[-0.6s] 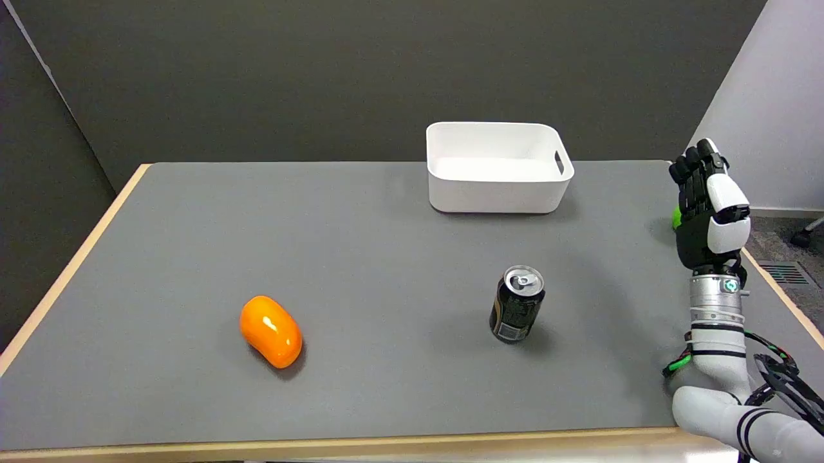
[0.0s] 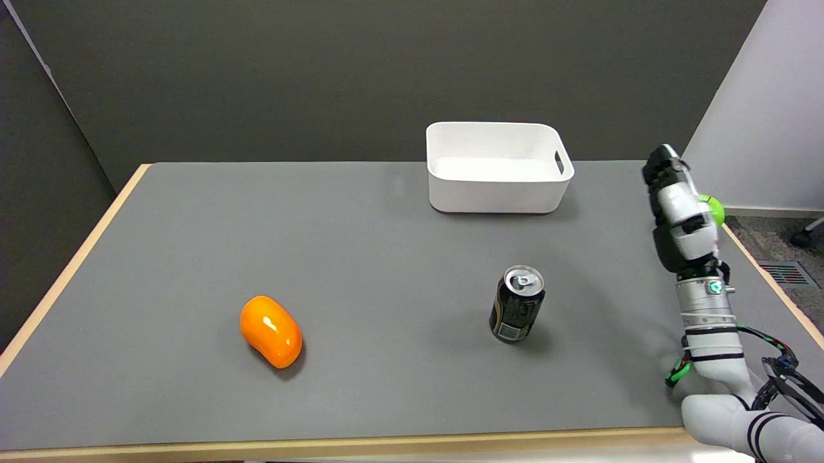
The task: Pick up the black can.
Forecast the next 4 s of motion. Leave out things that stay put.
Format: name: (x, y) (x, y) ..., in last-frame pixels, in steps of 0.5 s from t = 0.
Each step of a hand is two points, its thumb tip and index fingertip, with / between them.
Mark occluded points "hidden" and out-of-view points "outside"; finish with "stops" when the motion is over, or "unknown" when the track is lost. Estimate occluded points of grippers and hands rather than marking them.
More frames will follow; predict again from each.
black can: (518, 305) (518, 305) (518, 305) (518, 305) (518, 305) (518, 305) (517, 304) (516, 294) (518, 282)
five-fingered robot hand: (666, 190)/(664, 147) (620, 219)/(605, 175) (574, 248)/(545, 204) (548, 265)/(514, 220) (528, 282)/(497, 236) (509, 308)/(491, 240) (499, 315)/(490, 257) (496, 303)/(490, 279) (496, 289)/(494, 266)

